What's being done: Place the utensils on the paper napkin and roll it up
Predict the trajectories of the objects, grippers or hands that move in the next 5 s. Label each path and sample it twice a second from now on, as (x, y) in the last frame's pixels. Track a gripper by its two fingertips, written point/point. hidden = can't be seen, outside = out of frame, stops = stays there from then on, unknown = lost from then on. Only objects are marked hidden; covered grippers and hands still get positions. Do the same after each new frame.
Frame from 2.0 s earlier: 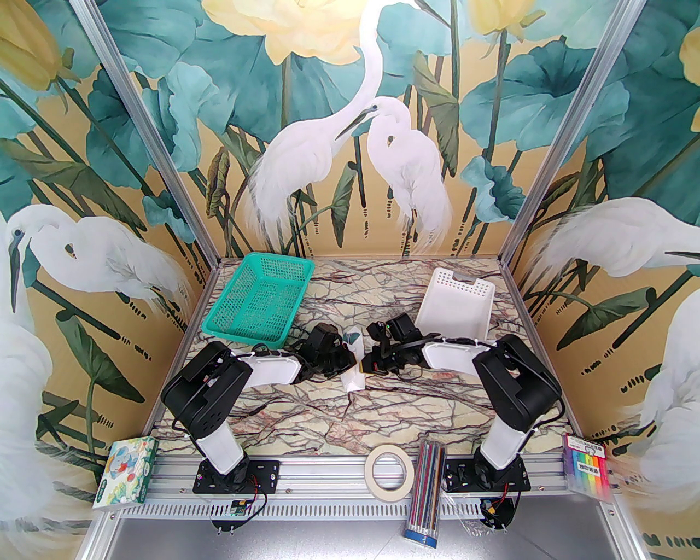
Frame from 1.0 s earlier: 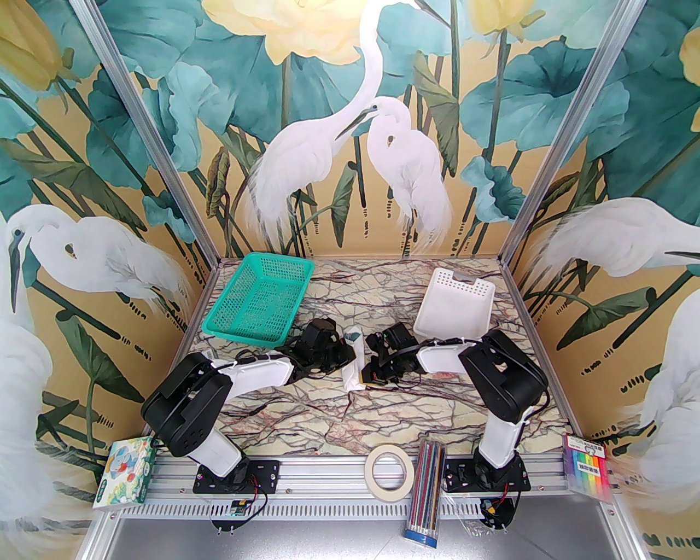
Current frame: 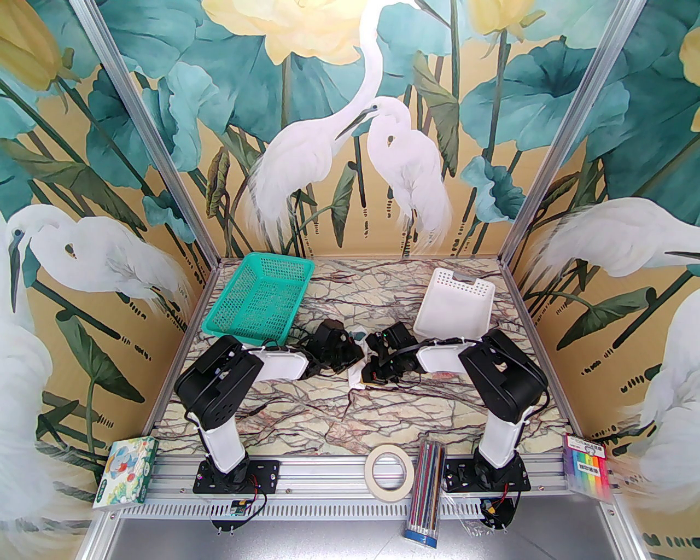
left gripper: (360, 362)/(359, 357) (362, 362)/(361, 357) (362, 362)/(361, 358) (361, 362)/(360, 358) (361, 362)/(360, 358) (364, 361)/(363, 356) (367, 353)/(363, 341) (362, 354)/(358, 341) (354, 358)/(351, 346) (357, 358)/(354, 348) (360, 359)/(359, 351)
right gripper: (360, 382)/(361, 375) (370, 369)/(371, 359) (369, 374)/(367, 362) (366, 374)/(364, 363) (365, 373)/(365, 364) (367, 372)/(367, 365) (368, 372)/(368, 365) (369, 372)/(369, 365) (369, 372)/(369, 365) (369, 372)/(369, 365) (372, 362)/(373, 354)

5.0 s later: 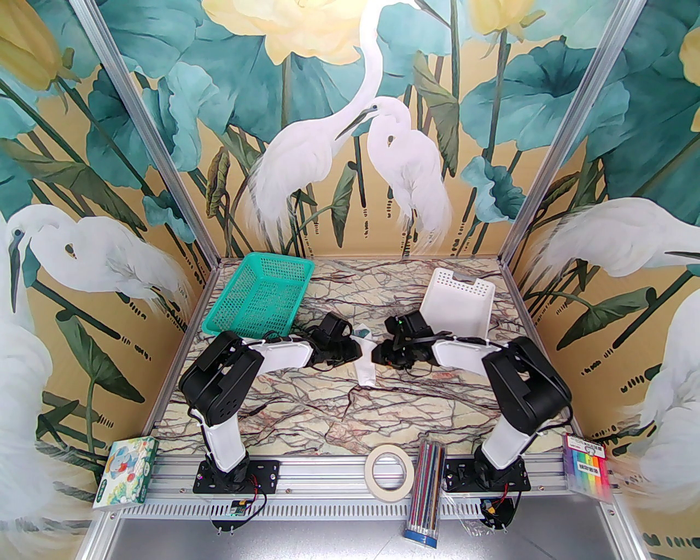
white paper napkin: (364, 357) (364, 357) (364, 357) (364, 357) (364, 357) (364, 357) (363, 356) (362, 356) (360, 355) (359, 337) (359, 318)
teal fork: (363, 353) (363, 353) (363, 353) (363, 353) (363, 353) (363, 353) (362, 353) (359, 353) (357, 353) (355, 336) (354, 318)
teal spoon: (365, 352) (365, 352) (365, 352) (365, 352) (365, 352) (365, 352) (364, 352) (362, 352) (360, 352) (359, 334) (359, 317)
left gripper: (360, 359)/(359, 351) (360, 359)/(359, 351) (361, 359)/(360, 351) (360, 360)/(358, 349) (358, 358)/(354, 345) (361, 361)/(358, 348) (361, 362)/(359, 352) (359, 362)/(358, 355) (358, 362)/(357, 358) (358, 346)/(357, 342) (358, 330)/(357, 326)
right gripper: (372, 362)/(373, 354) (368, 358)/(369, 351) (365, 354)/(366, 348) (368, 355)/(368, 350) (370, 357)/(370, 352) (371, 358)/(371, 352) (373, 355)/(374, 349) (380, 349)/(381, 343) (386, 343)/(388, 336) (384, 342)/(391, 329) (382, 340)/(394, 323)

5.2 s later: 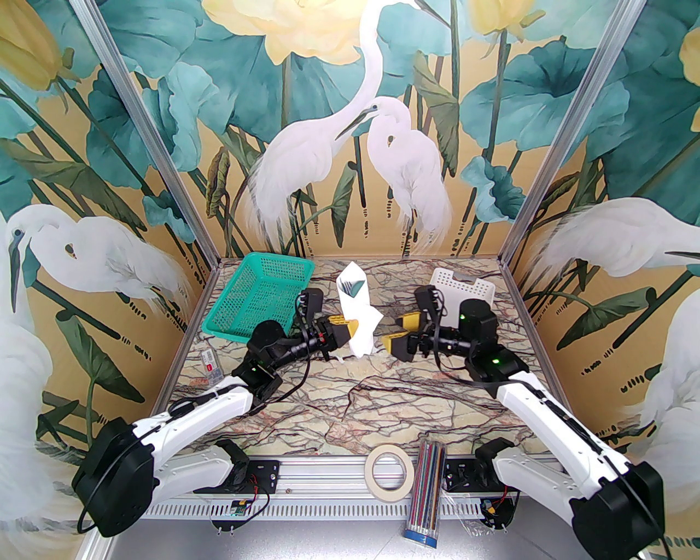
white paper napkin: (359, 311) (355, 305) (354, 303) (353, 301) (353, 298) (362, 294) (368, 295) (363, 299) (361, 302) stops
teal fork: (353, 311) (350, 305) (348, 303) (348, 301) (349, 299) (357, 296) (364, 296) (359, 301) (357, 303) stops
teal spoon: (359, 310) (355, 304) (354, 302) (353, 300) (355, 298) (363, 295) (369, 295) (364, 299) (362, 302) stops
left gripper: (358, 324)/(357, 319) (357, 317)/(356, 315) (356, 315)/(355, 313) (355, 313)/(354, 312) (356, 312)/(354, 310) (353, 312)/(348, 306) (350, 315)/(343, 305) (355, 320)/(351, 309) (356, 320)/(353, 310) (359, 322)/(357, 313) (361, 321)/(358, 315)
right gripper: (381, 339)/(395, 320) (363, 337)/(375, 317) (354, 335)/(366, 315) (350, 333)/(361, 315) (352, 328)/(361, 317) (361, 323)/(366, 318) (366, 325)/(371, 321) (362, 330)/(367, 325) (360, 333)/(366, 325) (359, 337)/(366, 322) (366, 336)/(374, 320)

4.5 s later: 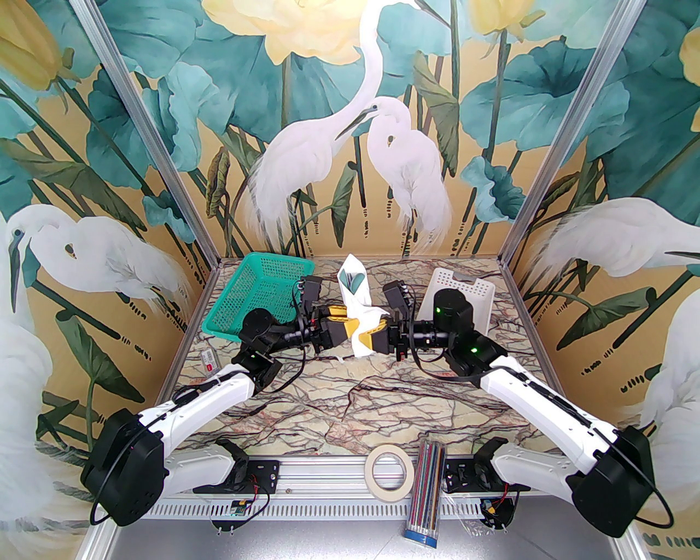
right gripper: (359, 337)/(366, 322) (366, 336)/(374, 320) (373, 335)/(382, 318) (378, 327)/(386, 316) (383, 318)/(389, 314) (398, 314)/(402, 308) (390, 327)/(397, 314) (370, 340)/(380, 321) (364, 336)/(372, 322) (365, 334)/(370, 327) (366, 335)/(371, 329)

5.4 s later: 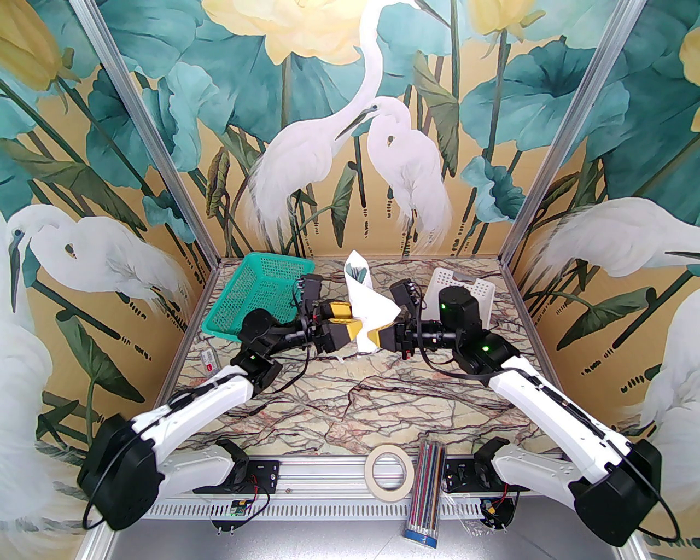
white paper napkin: (367, 304) (365, 303) (364, 304) (364, 304) (363, 305) (363, 306) (362, 307) (360, 307) (357, 306) (351, 310) (351, 307)
teal fork: (361, 302) (356, 302) (355, 302) (355, 303) (354, 304) (357, 305) (356, 306) (354, 307) (353, 306) (346, 308) (346, 307)
teal spoon: (364, 301) (360, 301) (360, 301) (359, 302) (359, 303) (361, 304) (360, 305) (360, 306) (358, 305) (350, 307) (350, 306)
right gripper: (366, 334)/(371, 328) (363, 335)/(370, 325) (372, 333)/(380, 320) (385, 331)/(393, 313) (398, 328)/(405, 307) (387, 313)/(390, 300) (383, 305)/(386, 299) (377, 302)/(379, 295) (371, 300)/(372, 289) (390, 302)/(399, 287) (375, 316)/(381, 303)

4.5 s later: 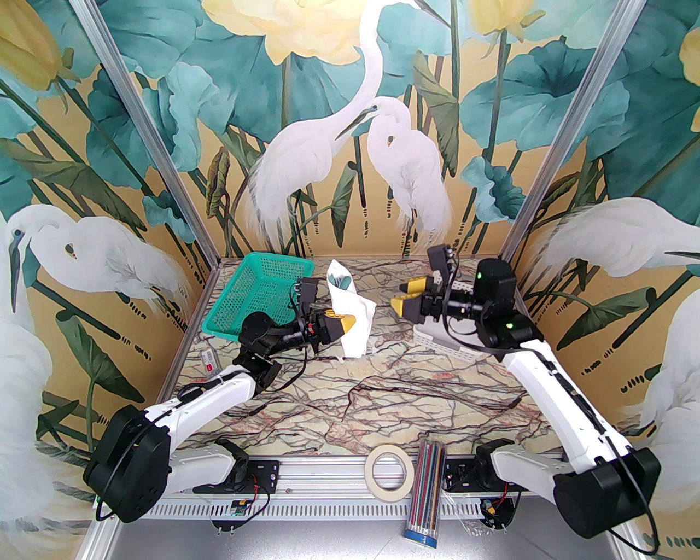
right gripper: (390, 302)/(399, 287) (375, 316)/(381, 303) (366, 322)/(370, 313) (366, 318)/(370, 313) (382, 312)/(387, 307) (372, 317)/(376, 312) (358, 324)/(361, 318) (356, 322)/(359, 317) (354, 324)/(358, 317) (354, 328)/(358, 321) (354, 333)/(359, 325)

